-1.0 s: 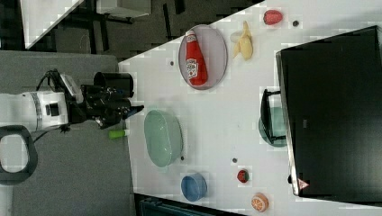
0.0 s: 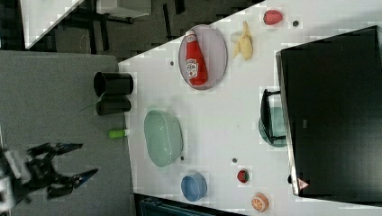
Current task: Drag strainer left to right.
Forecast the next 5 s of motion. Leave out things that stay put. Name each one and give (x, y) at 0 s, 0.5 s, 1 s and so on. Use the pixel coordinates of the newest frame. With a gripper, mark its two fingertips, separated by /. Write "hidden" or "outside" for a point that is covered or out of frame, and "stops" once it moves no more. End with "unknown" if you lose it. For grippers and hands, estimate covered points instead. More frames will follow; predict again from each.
green oval strainer: (163, 138) (163, 138) (163, 138) (163, 138) (163, 138) (164, 138) (165, 137) (172, 134) (181, 131) (193, 129) (205, 129)
robot gripper: (82, 145)/(98, 169) (109, 142)/(119, 164) (134, 138)/(139, 159) (149, 132)/(154, 153) (165, 125)/(168, 147) (168, 122)/(171, 146) (169, 121)/(172, 145) (176, 117)/(179, 142) (186, 114)/(188, 139) (200, 112)/(201, 139) (214, 113)/(215, 140)

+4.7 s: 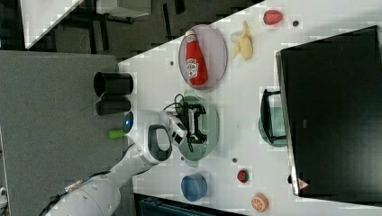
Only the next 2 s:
green oval strainer: (198, 128) (211, 129) (220, 128) (225, 126) (230, 124)
robot gripper: (206, 112)/(207, 138) (221, 113)/(221, 141) (230, 113)/(231, 140) (234, 111)/(237, 137) (238, 110)/(242, 135)

